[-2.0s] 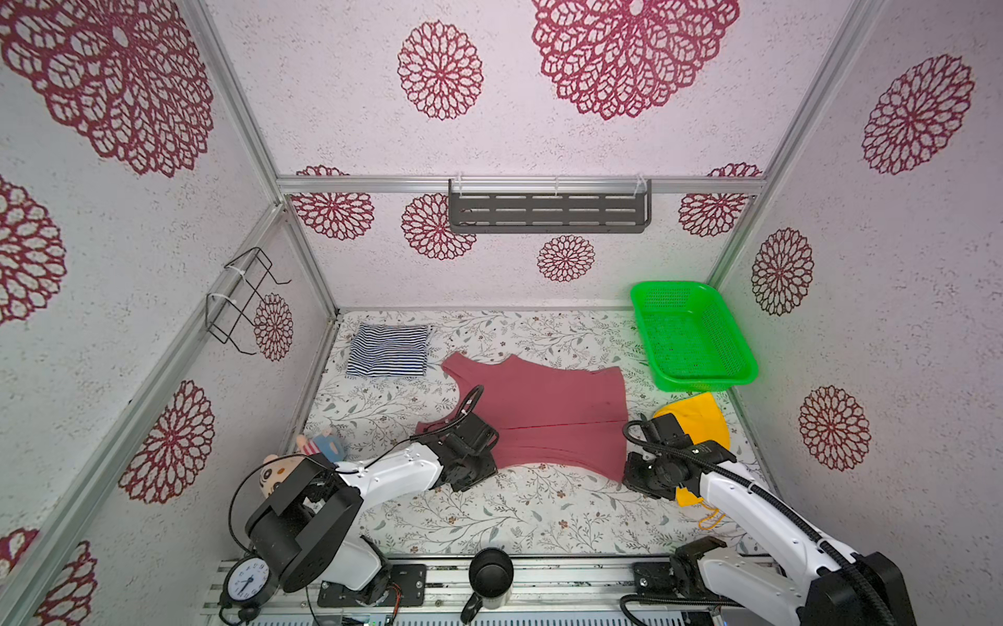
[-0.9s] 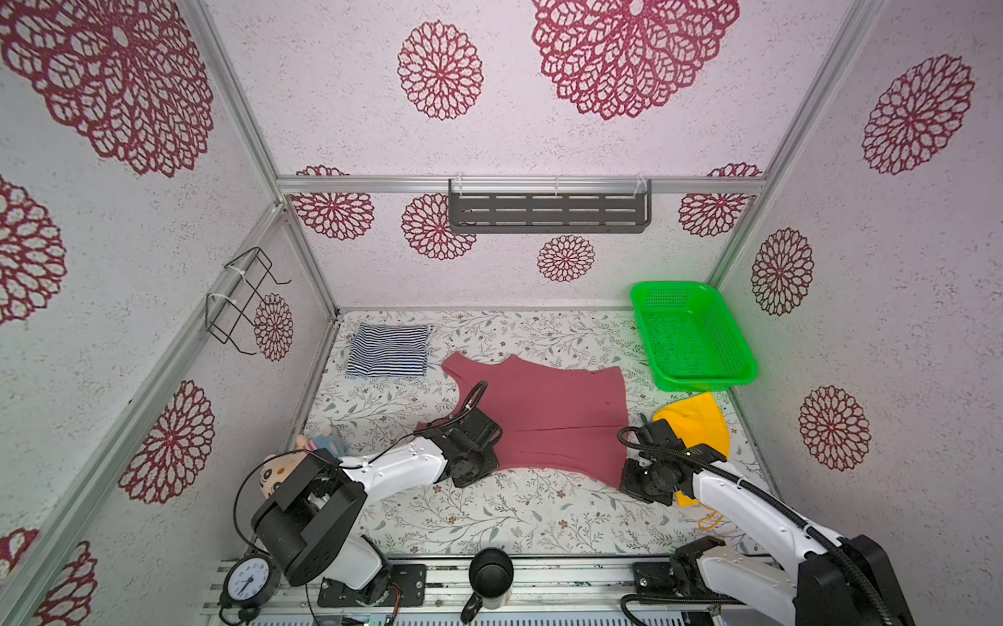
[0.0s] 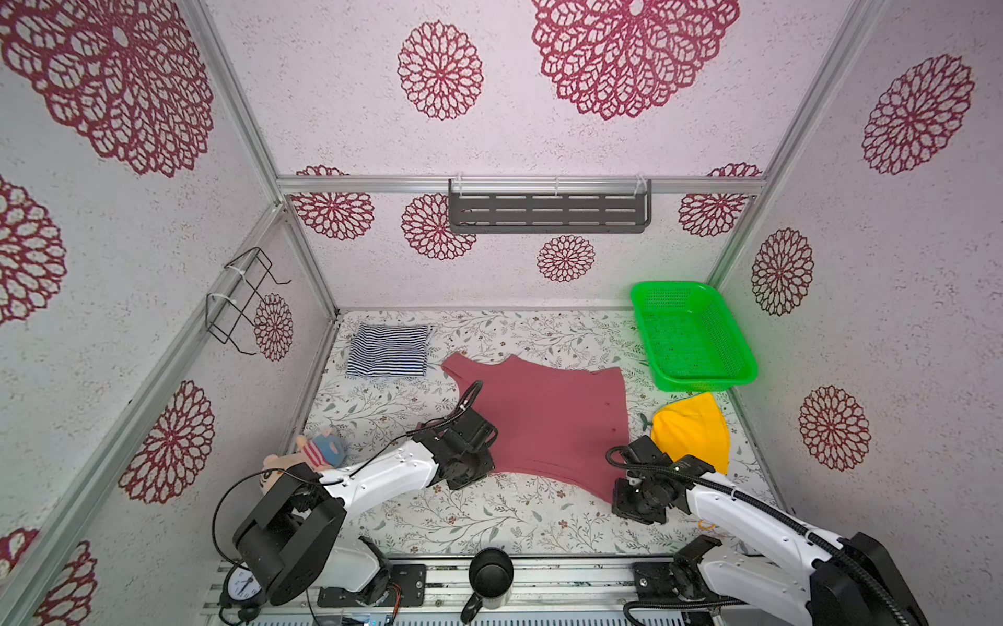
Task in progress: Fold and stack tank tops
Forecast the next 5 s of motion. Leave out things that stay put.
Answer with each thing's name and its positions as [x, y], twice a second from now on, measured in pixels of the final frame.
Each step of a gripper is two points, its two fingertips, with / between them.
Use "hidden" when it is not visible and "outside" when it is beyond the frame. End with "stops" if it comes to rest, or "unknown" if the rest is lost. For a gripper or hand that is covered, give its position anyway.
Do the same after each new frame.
robot's left gripper: [482, 471]/[483, 471] [482, 472]/[482, 472] [483, 477]/[484, 477] [484, 450]/[485, 450] [485, 431]/[485, 431] [485, 421]/[492, 420] [476, 409]/[493, 404] [479, 417]/[494, 412] stops
robot's right gripper: [613, 511]/[624, 514] [615, 506]/[617, 507] [625, 507]/[626, 507] [628, 485]/[628, 485] [626, 464]/[627, 464] [623, 445]/[630, 446] [626, 438]/[632, 439] [612, 438]/[623, 440] [619, 437]/[620, 437] [618, 418]/[619, 418] [605, 429]/[618, 429]

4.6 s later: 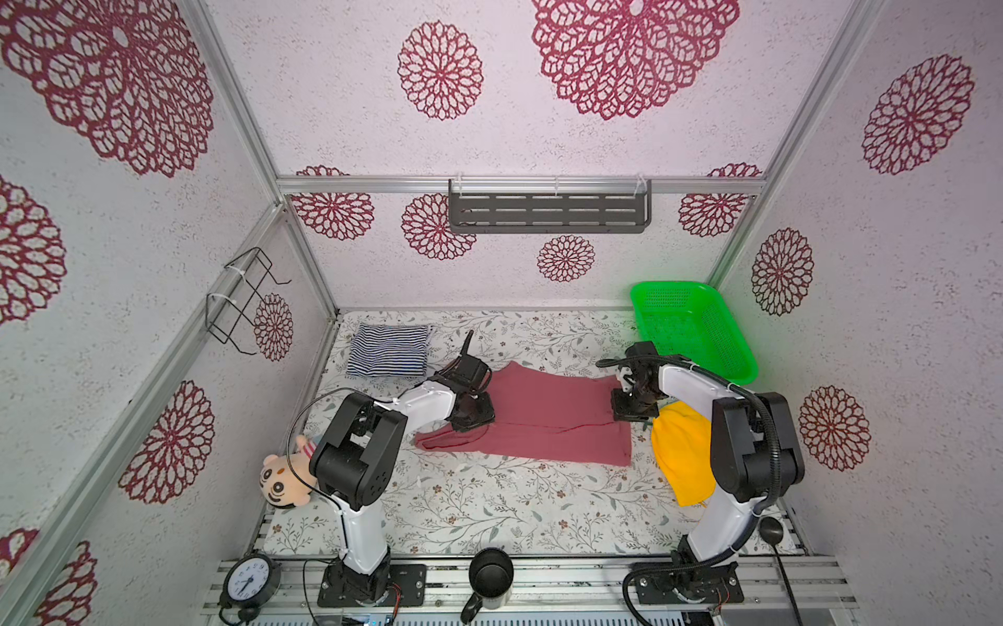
robot's left gripper: [477, 423]/[491, 418] [477, 422]/[492, 416] [480, 420]/[490, 416] [481, 418]/[498, 411] [485, 425]/[501, 419] [494, 422]/[495, 422] [499, 407]/[499, 407] [495, 408]/[502, 405] [456, 411]/[477, 404] [430, 437]/[447, 429] [459, 342]/[477, 335]
robot's right gripper: [616, 418]/[624, 419] [592, 440]/[602, 441] [606, 460]/[615, 462] [619, 429]/[633, 432] [612, 428]/[625, 430] [619, 429]/[619, 429] [628, 423]/[629, 423] [623, 421]/[632, 423] [612, 410]/[629, 412] [616, 446]/[628, 450] [622, 387]/[639, 391]

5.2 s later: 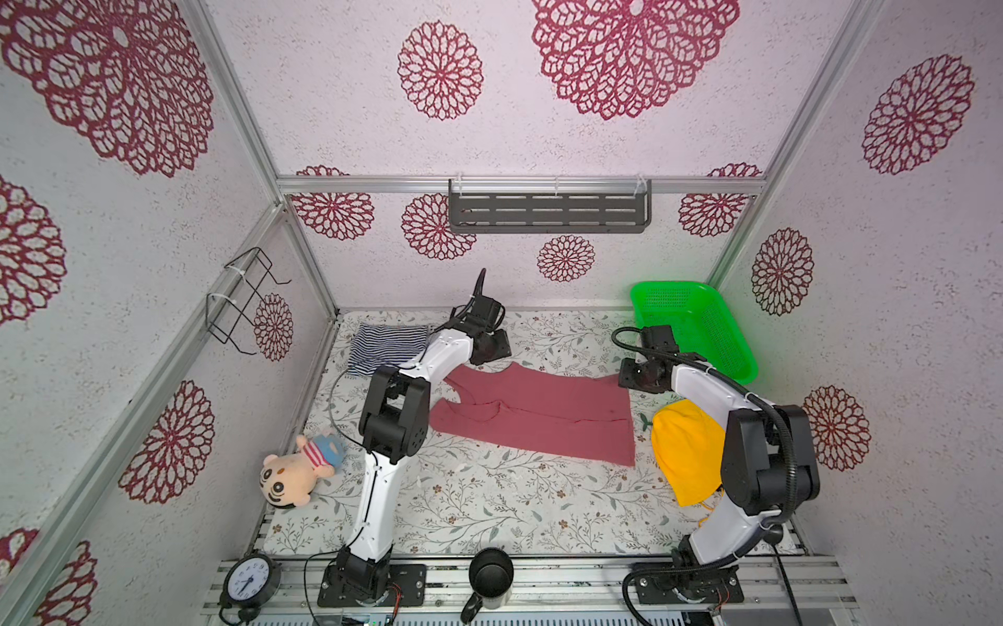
robot's left gripper: [488, 353]/[506, 348] [501, 358]/[521, 352] [513, 366]/[528, 361] [521, 364]/[521, 364] [519, 367]/[519, 367] [511, 371]/[512, 371] [509, 395]/[509, 395] [504, 391]/[504, 391] [490, 400]/[504, 397] [509, 371]/[526, 368] [508, 406]/[521, 405]
robot's right gripper: [619, 377]/[637, 380] [616, 369]/[632, 372] [613, 377]/[628, 379] [616, 377]/[618, 377] [618, 374]/[619, 374] [622, 383]/[623, 383] [624, 397]/[625, 397] [626, 403]/[627, 403] [621, 409]/[638, 407] [599, 399]/[612, 399] [609, 413]/[620, 414]

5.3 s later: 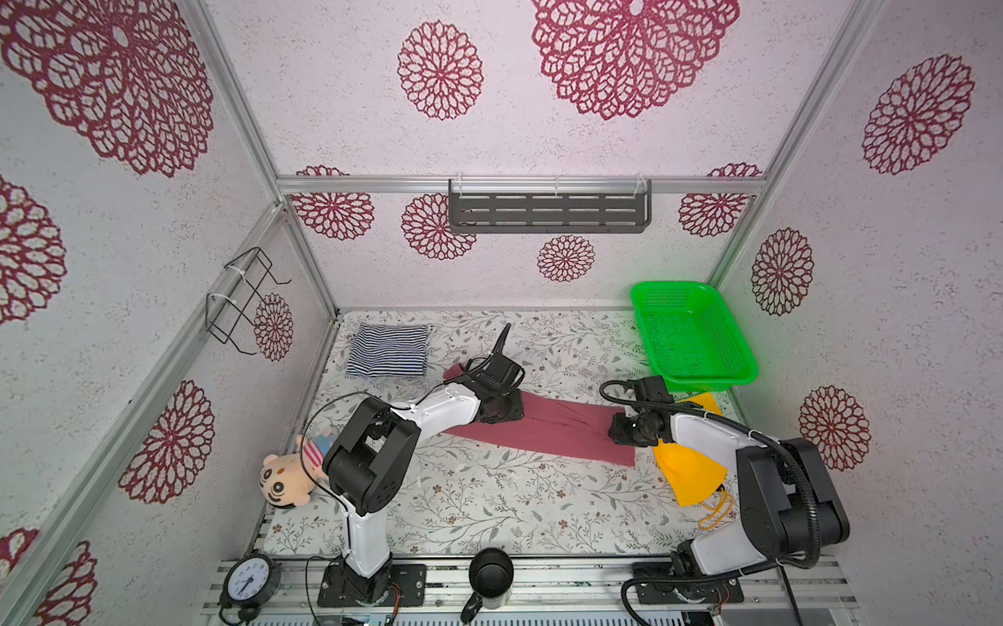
robot's left gripper: [507, 412]/[520, 410] [498, 413]/[513, 410] [493, 415]/[507, 410] [488, 413]/[503, 408] [470, 413]/[487, 406] [484, 389]/[498, 382] [504, 359]/[518, 354] [484, 358]/[505, 352] [491, 371]/[509, 365] [504, 359]/[523, 352] [485, 377]/[510, 370]
robot's right gripper: [609, 435]/[620, 436] [611, 419]/[626, 421] [596, 427]/[605, 428] [624, 415]/[638, 417] [601, 412]/[606, 412] [600, 424]/[605, 424] [549, 456]/[555, 455] [564, 439]/[573, 439] [566, 461]/[571, 461] [569, 460]/[583, 462] [572, 470]/[582, 471]

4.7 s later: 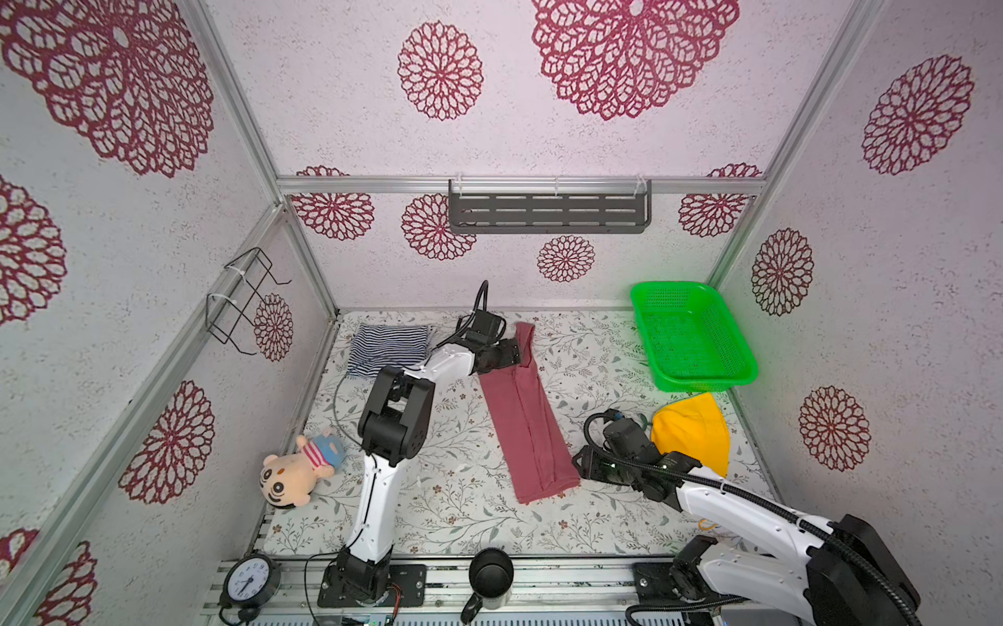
red tank top: [523, 413] [523, 413] [523, 413] [523, 413] [521, 414] [518, 405] [514, 390] stops
robot's left gripper: [495, 361]/[521, 353] [497, 421]/[517, 416] [505, 475]/[524, 470] [519, 501]/[537, 495] [518, 505]/[518, 504] [500, 484]/[501, 483] [496, 431]/[497, 431] [491, 405]/[491, 405] [472, 377]/[488, 369] [488, 423]/[502, 416] [479, 392]/[497, 383]
robot's right gripper: [572, 462]/[591, 465] [568, 474]/[581, 475] [568, 474]/[582, 476] [570, 478]/[583, 480] [575, 479]/[576, 479] [557, 455]/[558, 455] [553, 419]/[553, 419] [544, 392]/[545, 392] [540, 368]/[552, 367] [543, 404]/[551, 403] [530, 385]/[545, 383]

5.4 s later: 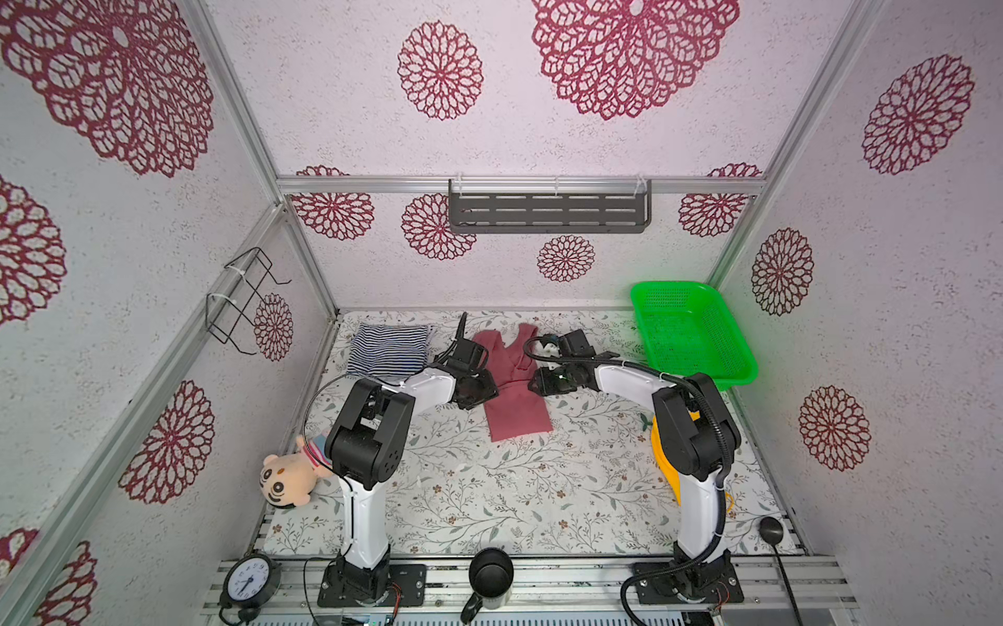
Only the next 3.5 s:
robot's left gripper: [482, 398]/[497, 391] [490, 393]/[490, 393] [487, 372]/[488, 372] [485, 375]/[486, 375] [485, 375]/[486, 375] [485, 370]/[486, 370] [479, 356]/[480, 356] [465, 373]/[486, 362]
robot's right gripper: [529, 387]/[540, 386] [533, 385]/[534, 385] [533, 373]/[534, 373] [529, 381]/[541, 381] [533, 387]/[534, 387] [534, 371]/[534, 371] [532, 354]/[533, 354] [540, 371]/[554, 372]

